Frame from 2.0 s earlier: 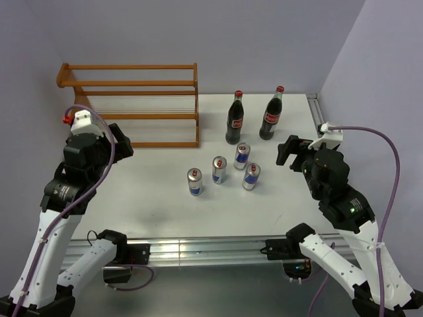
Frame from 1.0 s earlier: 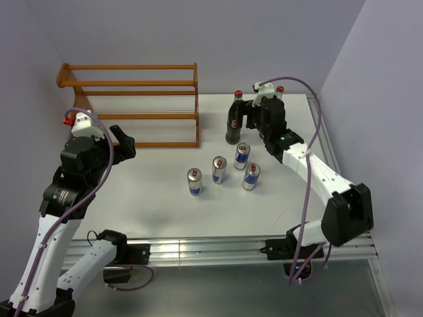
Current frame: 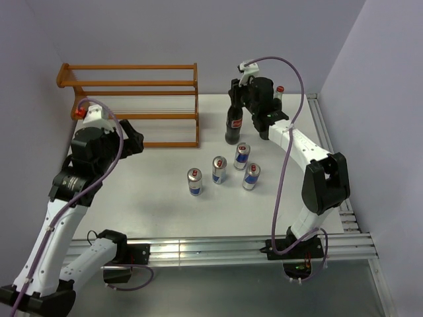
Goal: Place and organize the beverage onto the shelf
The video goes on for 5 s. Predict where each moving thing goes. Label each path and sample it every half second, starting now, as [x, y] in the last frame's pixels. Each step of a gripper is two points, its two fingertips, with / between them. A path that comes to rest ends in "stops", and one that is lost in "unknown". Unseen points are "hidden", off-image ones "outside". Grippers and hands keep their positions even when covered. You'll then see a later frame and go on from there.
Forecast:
glass Coca-Cola bottle: [235, 120] [227, 117] [214, 107] [209, 119] [204, 124] [182, 110] [147, 85] [105, 59] [80, 50] [66, 46] [60, 44]
robot's left gripper: [117, 141]/[142, 135] [142, 117]/[166, 116] [188, 116]/[211, 129] [192, 116]/[214, 130] [199, 122]/[211, 131] [182, 121]/[198, 129] [147, 92]/[165, 94] [91, 52]/[110, 48] [62, 50]/[80, 44] [58, 42]/[76, 37] [50, 41]/[69, 37]
robot's right gripper: [229, 92]/[236, 90] [221, 89]/[227, 86] [203, 76]/[211, 72] [195, 94]/[202, 88] [186, 96]/[193, 90] [188, 72]/[208, 59] [220, 78]/[251, 67] [240, 92]/[269, 86] [234, 104]/[262, 97] [231, 111]/[257, 103] [228, 113]/[254, 104]

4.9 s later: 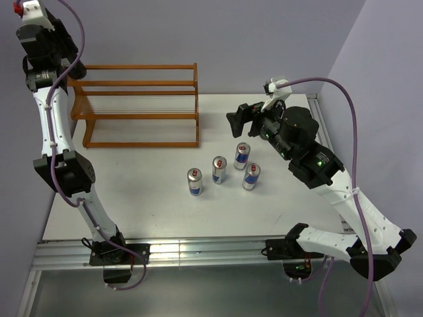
glass Coca-Cola bottle: [272, 115] [272, 115] [272, 115] [272, 115] [272, 115] [272, 115] [271, 115] [266, 114] [248, 108] [223, 113] [209, 125]
robot's left gripper: [51, 41]/[69, 37] [52, 39]/[70, 36] [44, 37]/[72, 33] [26, 25]/[57, 19] [52, 20]/[87, 15] [136, 77]/[162, 76] [135, 106]/[162, 108] [137, 101]/[163, 102] [158, 88]/[183, 96] [181, 102]/[199, 118] [198, 113]/[213, 133]
robot's right gripper: [228, 113]/[254, 105] [228, 113]/[253, 105] [229, 113]/[254, 105] [237, 106]/[263, 102] [268, 98]/[294, 103] [270, 96]/[290, 98] [275, 90]/[284, 90] [267, 90]/[274, 90] [243, 85]/[252, 83] [214, 83]/[223, 79] [198, 106]/[206, 100]

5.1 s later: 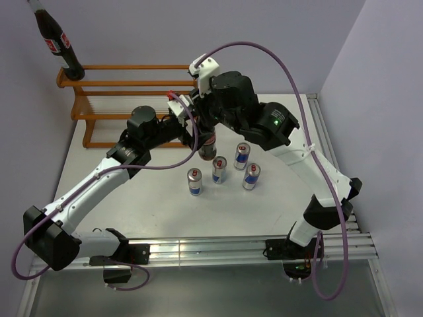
glass Coca-Cola bottle: [206, 129] [206, 123] [191, 115] [151, 88] [106, 58] [84, 54] [86, 50] [86, 46] [84, 43] [80, 43] [81, 43]
robot's left gripper: [199, 114]/[214, 133] [203, 118]/[213, 130] [184, 103]/[199, 111] [144, 77]/[163, 79] [84, 41]/[104, 37] [66, 42]/[85, 37] [69, 35]/[88, 32] [72, 29]/[91, 27] [69, 28]/[88, 26] [67, 28]/[85, 26] [63, 24]/[85, 22]
robot's right gripper: [196, 108]/[204, 102] [196, 105]/[205, 99] [194, 82]/[214, 73] [225, 77]/[257, 69] [234, 88]/[263, 84] [235, 92]/[263, 87] [232, 92]/[259, 87] [229, 95]/[255, 89] [226, 95]/[252, 89] [225, 96]/[251, 89] [224, 97]/[249, 90]

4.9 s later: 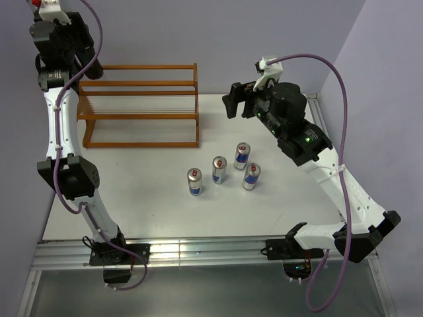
Red Bull can: [242, 157] [242, 157] [242, 157] [242, 157] [242, 157] [242, 157] [243, 157] [235, 129] [217, 112] [201, 129] [198, 128]
robot's left gripper: [65, 27]/[86, 25] [40, 1]/outside [37, 18]/[70, 11] [95, 81]/[121, 72] [127, 107]/[154, 102] [140, 111]/[167, 109] [151, 114]/[176, 113] [181, 117]/[200, 130] [191, 115]/[208, 136] [195, 117]/[213, 137] [198, 121]/[208, 132]
robot's right gripper: [224, 96]/[249, 90] [223, 97]/[248, 90] [219, 103]/[244, 98] [229, 126]/[253, 123] [230, 140]/[252, 138] [233, 150]/[252, 147] [237, 149]/[251, 147] [236, 116]/[251, 113] [212, 107]/[228, 101] [196, 123]/[211, 114] [194, 122]/[209, 113]

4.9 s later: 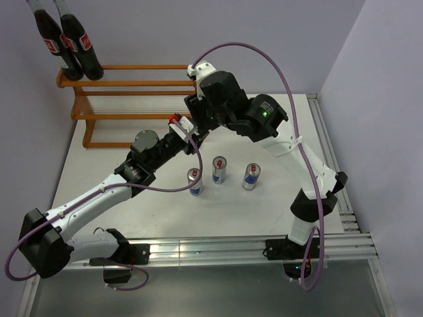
Red Bull can: [199, 129] [194, 126] [173, 106] [142, 66] [120, 54] stops
robot's left gripper: [198, 121]/[209, 132] [193, 121]/[204, 130] [172, 111]/[184, 116] [133, 68]/[148, 66] [109, 56]/[124, 52] [111, 58]/[125, 55] [115, 62]/[129, 60] [112, 65]/[134, 61] [104, 58]/[130, 53] [93, 59]/[120, 51] [105, 83]/[132, 76]
robot's right gripper: [194, 121]/[209, 112] [189, 120]/[204, 111] [195, 116]/[219, 106] [220, 113]/[244, 107] [221, 114]/[245, 109] [222, 113]/[246, 108] [221, 113]/[245, 107] [221, 113]/[245, 107] [218, 115]/[242, 110] [209, 144]/[231, 136] [209, 164]/[227, 156]

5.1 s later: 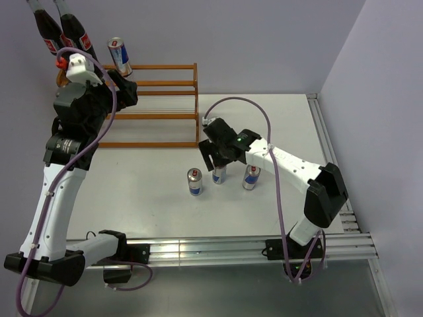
Red Bull can: [219, 170] [220, 170] [225, 152] [223, 137] [215, 143] [211, 142] [207, 139] [202, 133] [182, 111] [154, 67] [141, 55]
robot's left gripper: [109, 90]/[135, 84] [126, 98]/[151, 95] [171, 112]/[191, 119] [195, 128]/[210, 146] [203, 130]/[219, 150] [211, 136]/[218, 146] [207, 132]/[216, 142] [200, 126]/[211, 135] [178, 115]/[190, 119] [143, 64]/[157, 61] [133, 60]/[146, 57]
robot's right gripper: [209, 166]/[226, 159] [214, 167]/[227, 161] [220, 146]/[234, 140] [220, 128]/[235, 123] [210, 141]/[224, 133] [207, 139]/[222, 131] [204, 135]/[218, 127] [196, 130]/[212, 122] [226, 114]/[249, 110] [237, 113]/[261, 112] [237, 115]/[260, 113]

